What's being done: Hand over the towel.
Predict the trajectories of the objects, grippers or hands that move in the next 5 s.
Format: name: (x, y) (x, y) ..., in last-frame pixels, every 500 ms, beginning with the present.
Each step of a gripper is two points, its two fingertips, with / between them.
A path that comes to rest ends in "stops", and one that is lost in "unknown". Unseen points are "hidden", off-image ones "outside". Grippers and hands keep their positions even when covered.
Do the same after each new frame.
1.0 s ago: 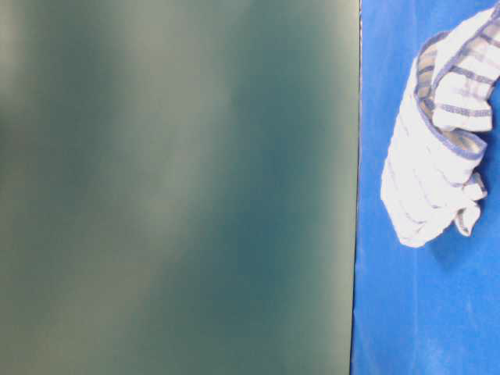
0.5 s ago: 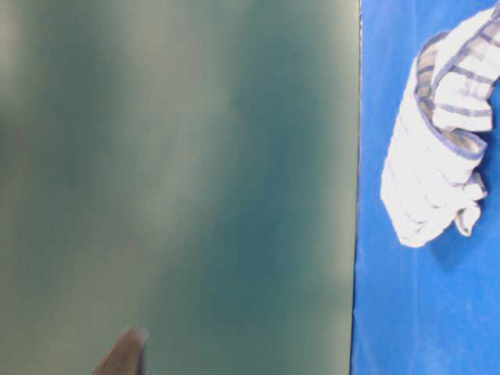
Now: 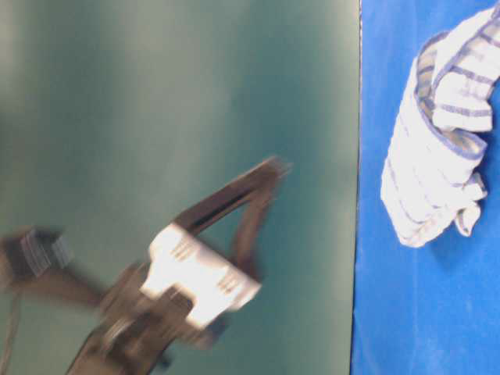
white towel with blue stripes: (440, 134) (446, 129) (457, 117) (377, 123) (176, 199) (163, 217) (151, 235) (153, 242) (159, 245) (165, 249) (169, 250)
left gripper: (275, 159)/(287, 166) (449, 106)/(437, 120) (492, 81)/(477, 98) (329, 102)/(331, 116) (107, 210)/(119, 224) (94, 225)/(106, 238) (80, 240)/(93, 252) (80, 244)/(91, 256) (82, 245)/(91, 257) (84, 247)/(91, 258) (59, 267)/(52, 276)
right gripper: outside outside outside outside outside outside (147, 121)/(159, 117) (157, 168)/(167, 160) (170, 224)/(176, 212) (182, 280)/(186, 264) (193, 288)/(195, 273)

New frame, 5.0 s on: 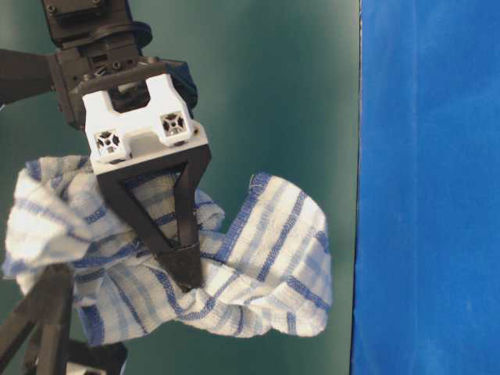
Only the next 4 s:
white towel with blue stripes: (168, 250) (232, 227) (427, 219) (453, 229) (461, 232) (462, 238) stops
left gripper: (59, 266)/(53, 275) (62, 327)/(17, 358) (70, 333)/(23, 365) (72, 332)/(25, 365) (79, 334)/(33, 366) (82, 334)/(36, 366) (87, 336)/(45, 368) outside outside
right gripper: (191, 289)/(194, 273) (260, 255)/(256, 244) (475, 221)/(460, 215) (498, 222)/(486, 216) (454, 214)/(437, 209) (226, 187)/(226, 194) (104, 127)/(117, 132) (106, 105)/(119, 102) outside

